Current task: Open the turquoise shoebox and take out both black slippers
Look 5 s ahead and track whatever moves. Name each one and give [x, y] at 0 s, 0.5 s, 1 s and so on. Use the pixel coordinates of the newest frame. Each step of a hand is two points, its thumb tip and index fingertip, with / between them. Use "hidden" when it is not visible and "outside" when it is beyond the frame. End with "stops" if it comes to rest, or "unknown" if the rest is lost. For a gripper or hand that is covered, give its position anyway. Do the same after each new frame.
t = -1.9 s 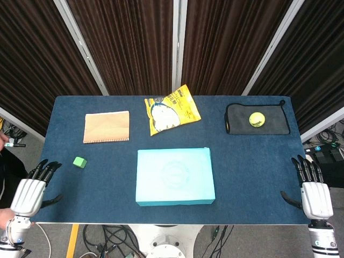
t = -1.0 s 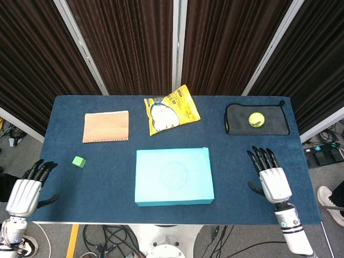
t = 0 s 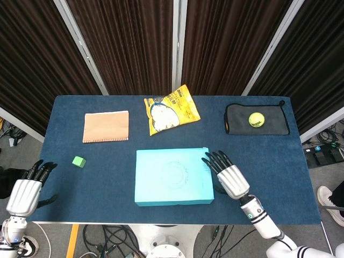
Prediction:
turquoise shoebox: [175, 177] [169, 177] [167, 177] [167, 177] [165, 177] [164, 176] [168, 161] [178, 146] [182, 140] [184, 138] [184, 138]
black slipper: hidden hidden hidden hidden hidden hidden hidden [172, 173] [175, 167] stops
right robot hand: [213, 185]/[202, 159] [205, 193]/[193, 167] [211, 190]/[199, 163] [210, 187]/[197, 160] [204, 185]/[189, 162] [202, 183]/[191, 168] [207, 172]/[203, 157] [214, 157]/[221, 142] [213, 139]/[231, 116] [217, 137]/[235, 104] [196, 157]/[198, 127]

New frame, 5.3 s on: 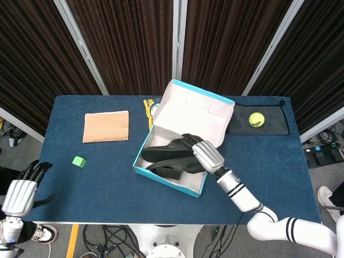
turquoise shoebox: [184, 138] [184, 138] [184, 138] [184, 138] [184, 138] [184, 138] [183, 138] [191, 143] stops
black slipper: [176, 167] [176, 167] [176, 167] [176, 168] [176, 168] [177, 169] [176, 169] [176, 169] [179, 160] [182, 148] [226, 151]
black slipper: [175, 152] [175, 152] [175, 152] [175, 152] [175, 152] [175, 152] [174, 152] [179, 154] stops
left robot hand: [54, 195]/[53, 164] [51, 195]/[49, 164] [50, 195]/[48, 164] [49, 196]/[47, 165] [48, 196]/[45, 165] [47, 196]/[44, 165] [45, 196]/[42, 165] [46, 196]/[42, 165] [48, 196]/[45, 165] [51, 196]/[48, 164] [55, 196]/[54, 164]
right robot hand: [184, 169]/[176, 141] [182, 174]/[174, 148] [181, 177]/[174, 152] [180, 178]/[172, 155] [179, 179]/[171, 158] [180, 178]/[173, 160] [179, 177]/[171, 160] [180, 176]/[173, 158] [186, 167]/[176, 150] [192, 156]/[181, 140] [236, 165]/[228, 144]

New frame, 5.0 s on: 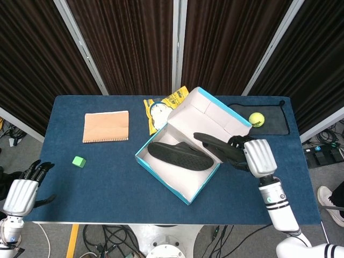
turquoise shoebox: [193, 144] [193, 144] [193, 144] [193, 144] [189, 141] [183, 138] stops
black slipper: [226, 151] [255, 170] [268, 178] [265, 181] [251, 171] [245, 166] [247, 164] stops
black slipper: [181, 156] [181, 156] [181, 156] [180, 156] [178, 154] [172, 151] stops
left robot hand: [55, 196]/[54, 164] [59, 196]/[59, 166] [60, 198]/[61, 167] [60, 199]/[62, 167] [61, 200]/[63, 168] [61, 200]/[63, 168] [61, 200]/[63, 168] [59, 199]/[60, 167] [54, 198]/[53, 166] [49, 196]/[47, 165] [47, 195]/[44, 164]
right robot hand: [236, 165]/[228, 144] [263, 184]/[259, 161] [277, 192]/[273, 169] [275, 193]/[269, 170] [259, 181]/[255, 159] [251, 176]/[245, 155] [254, 171]/[252, 138] [230, 163]/[221, 126] [185, 165]/[176, 131] [168, 161]/[160, 133] [164, 159]/[157, 135]

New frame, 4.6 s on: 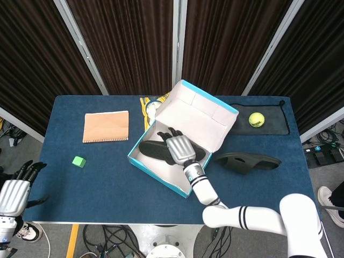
black slipper: [172, 151] [172, 151] [172, 151] [174, 154] [174, 152] [169, 147] [165, 139] [148, 129] [133, 124] [125, 134] [117, 146]
left robot hand: [48, 196]/[46, 164] [46, 195]/[44, 163] [45, 196]/[42, 164] [45, 197]/[42, 165] [45, 197]/[42, 165] [46, 197]/[44, 165] [46, 197]/[44, 165] [43, 196]/[41, 164] [39, 195]/[36, 164] [33, 195]/[29, 163] [32, 195]/[28, 164]
right robot hand: [166, 160]/[158, 133] [163, 159]/[156, 136] [159, 160]/[151, 139] [160, 161]/[152, 141] [159, 159]/[153, 143] [156, 159]/[148, 139] [155, 152]/[146, 130] [136, 142]/[126, 126] [120, 137]/[109, 127] [113, 143]/[101, 134] [112, 143]/[98, 130]

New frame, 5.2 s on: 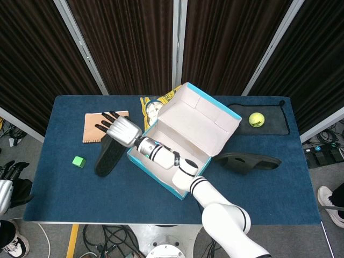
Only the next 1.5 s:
left robot hand: [33, 195]/[30, 163] [42, 196]/[40, 164] [54, 197]/[54, 166] [60, 197]/[60, 166]
right robot hand: [109, 140]/[95, 126] [133, 131]/[121, 118] [231, 158]/[222, 113] [277, 182]/[276, 147]

